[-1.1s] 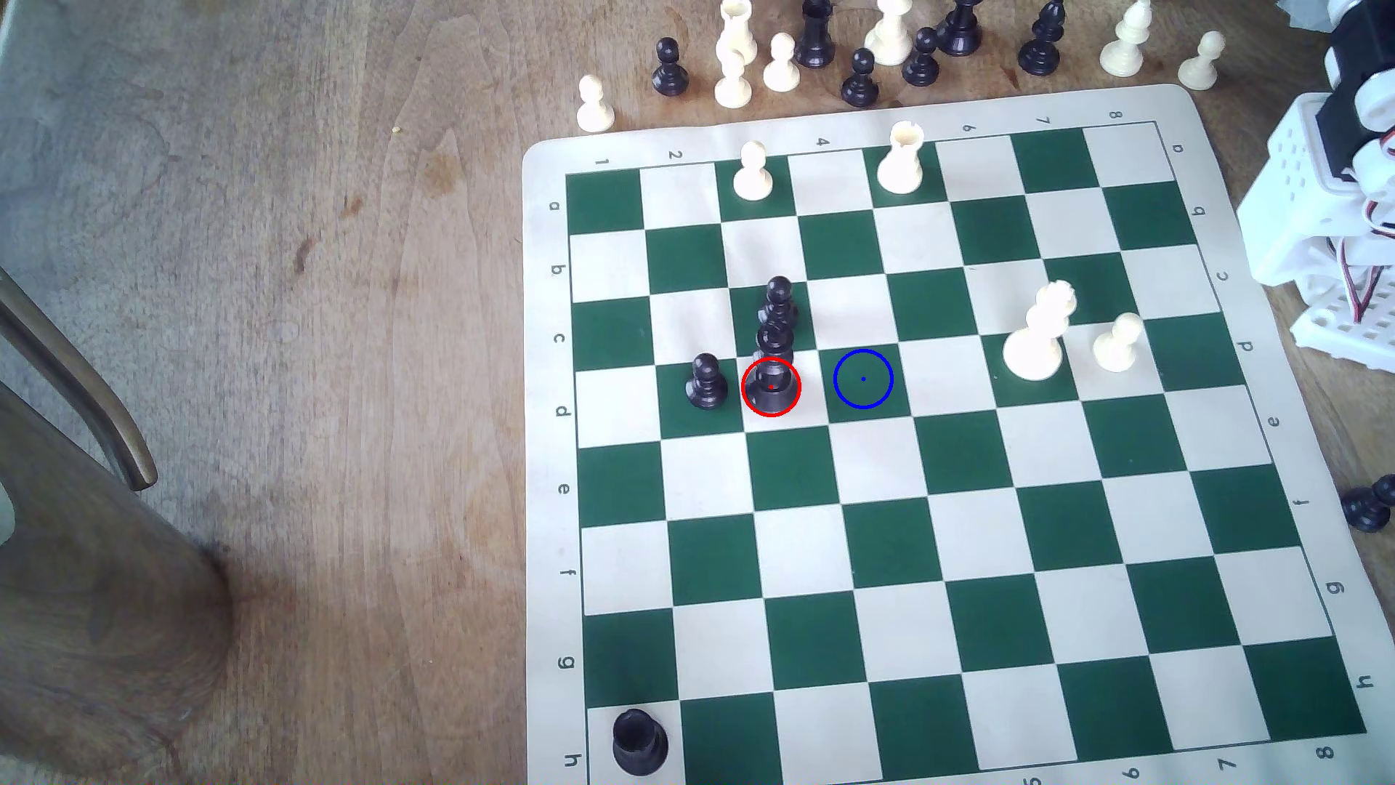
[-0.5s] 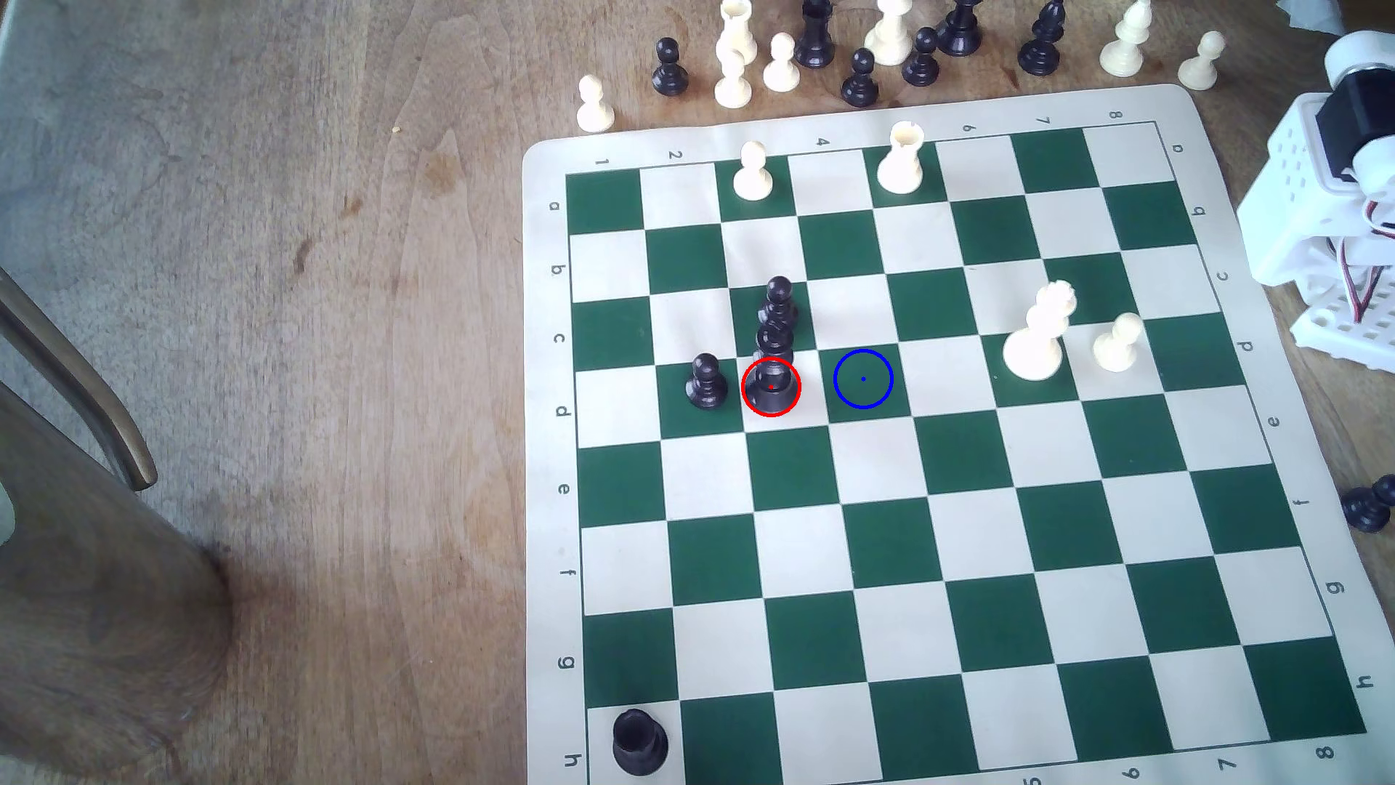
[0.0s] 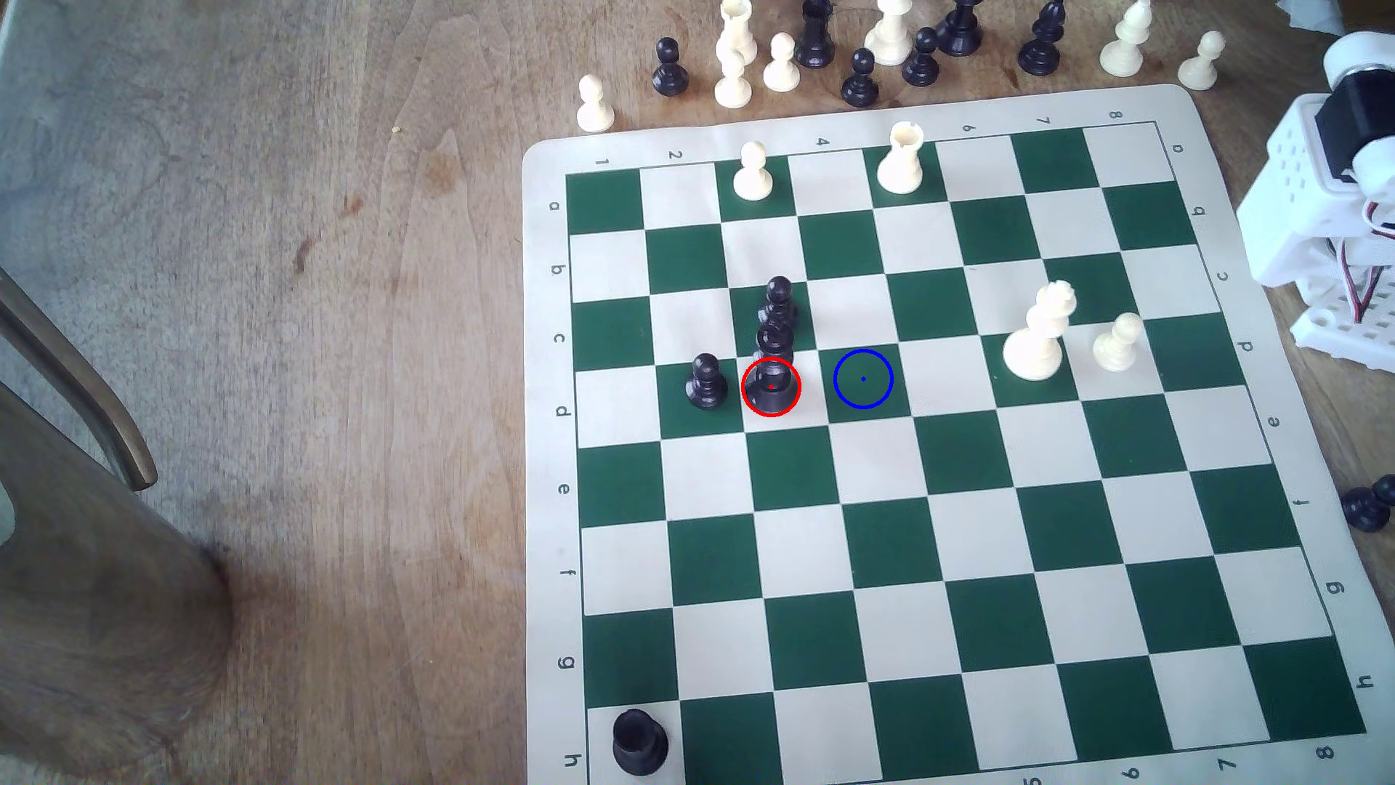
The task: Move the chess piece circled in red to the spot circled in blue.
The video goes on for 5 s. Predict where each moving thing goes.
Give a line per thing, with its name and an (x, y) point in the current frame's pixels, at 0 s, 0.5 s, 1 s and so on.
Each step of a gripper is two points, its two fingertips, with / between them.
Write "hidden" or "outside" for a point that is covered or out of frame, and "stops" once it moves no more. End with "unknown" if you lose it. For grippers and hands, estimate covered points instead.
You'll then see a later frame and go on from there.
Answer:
gripper: outside outside (909, 39)/(909, 39) (796, 173)/(793, 154) (770, 298)/(764, 259) (749, 298)/(742, 237) (760, 331)/(755, 281) (770, 380)/(764, 334) (762, 381)/(758, 350) stops

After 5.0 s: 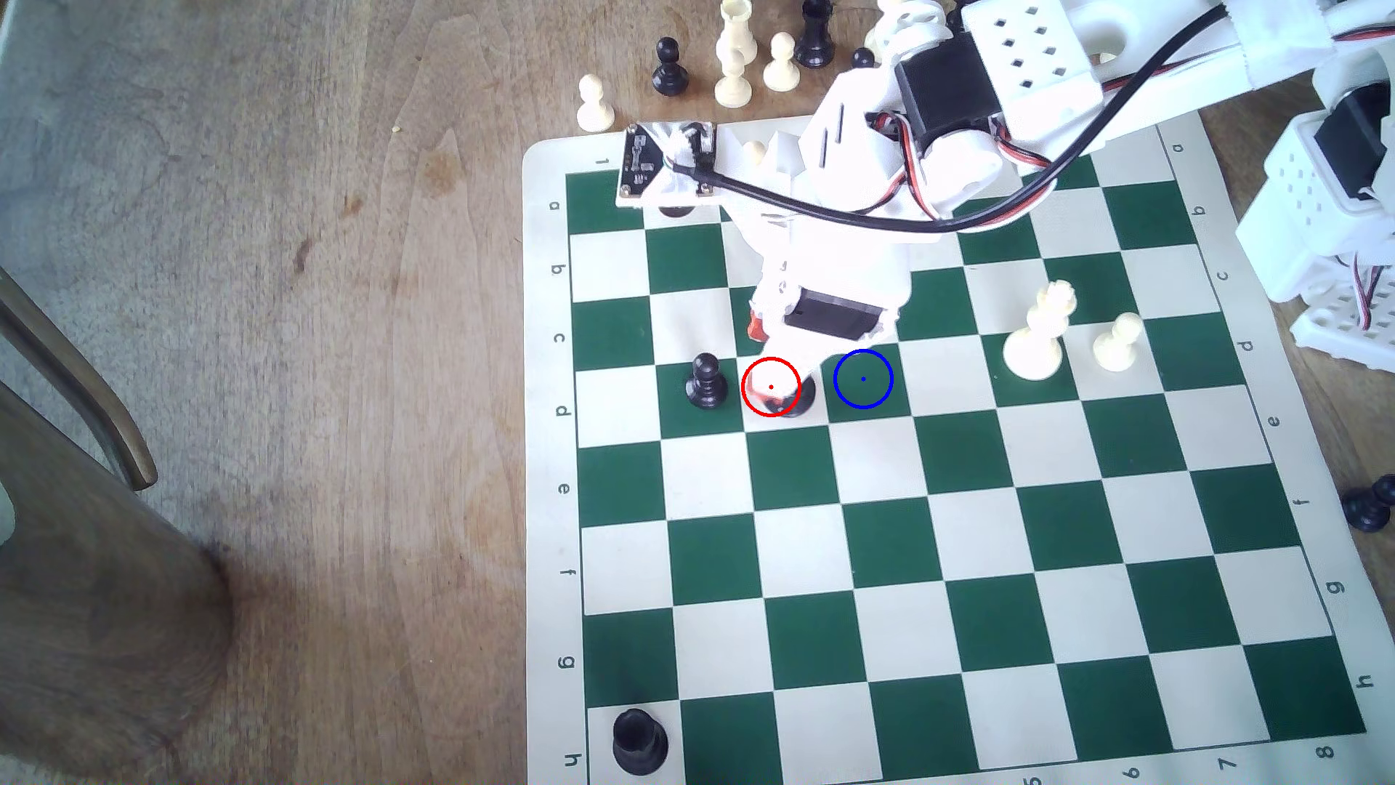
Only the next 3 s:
tall black chess piece: (787, 368) (787, 367) (791, 363) (811, 357) (825, 346) (841, 352) (857, 357)
gripper: (756, 378)/(753, 347) (776, 380)/(773, 351) (777, 379)/(775, 360) (798, 373)/(796, 354) (829, 357)/(825, 338) (841, 373)/(836, 355) (846, 371)/(842, 352)

